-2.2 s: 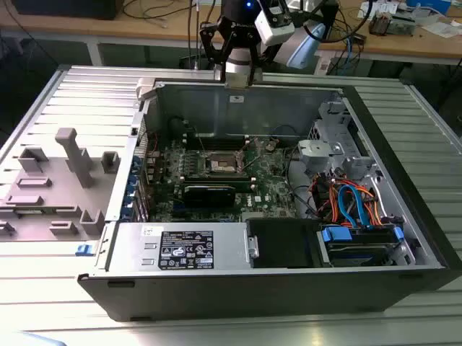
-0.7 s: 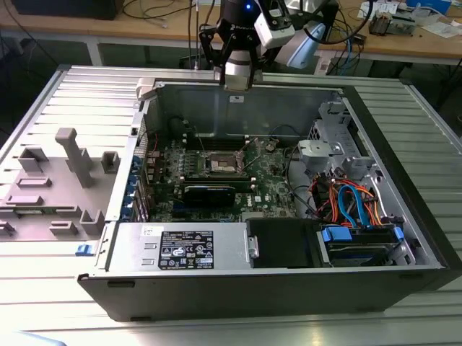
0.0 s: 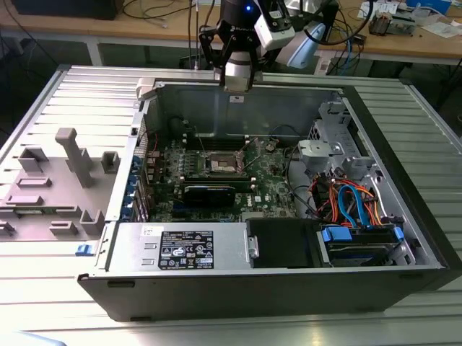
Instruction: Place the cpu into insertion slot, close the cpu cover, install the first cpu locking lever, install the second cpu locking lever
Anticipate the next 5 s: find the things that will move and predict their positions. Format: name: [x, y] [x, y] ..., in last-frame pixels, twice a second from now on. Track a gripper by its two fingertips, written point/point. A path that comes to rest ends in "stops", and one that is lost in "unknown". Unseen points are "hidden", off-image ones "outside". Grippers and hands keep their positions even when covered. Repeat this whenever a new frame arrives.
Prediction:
silver cpu chip: [236, 84] [236, 85] [236, 85] [236, 86] [236, 87] [236, 87] [236, 89] [236, 90] [236, 91] stops
gripper: [247, 87]/[224, 86] [247, 88]/[224, 86] [247, 88]/[224, 87] [248, 89]/[224, 87] [248, 89]/[224, 88] [248, 90]/[224, 88] [248, 91]/[224, 89] [247, 92]/[224, 91] [247, 94]/[223, 92] stops

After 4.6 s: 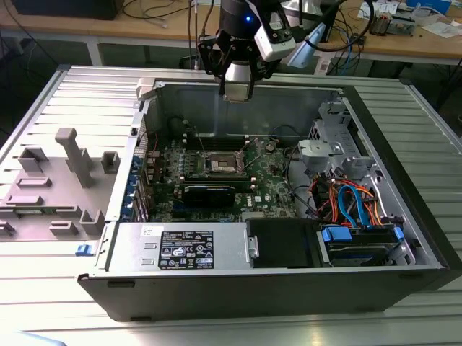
silver cpu chip: [236, 93] [236, 94] [236, 95] [236, 96] [236, 97] [235, 99] [235, 100] [235, 101] stops
gripper: [247, 96]/[223, 94] [247, 97]/[223, 96] [247, 98]/[223, 97] [247, 100]/[223, 98] [247, 101]/[223, 99] [247, 102]/[223, 101] [247, 103]/[223, 102] [247, 104]/[223, 103] stops

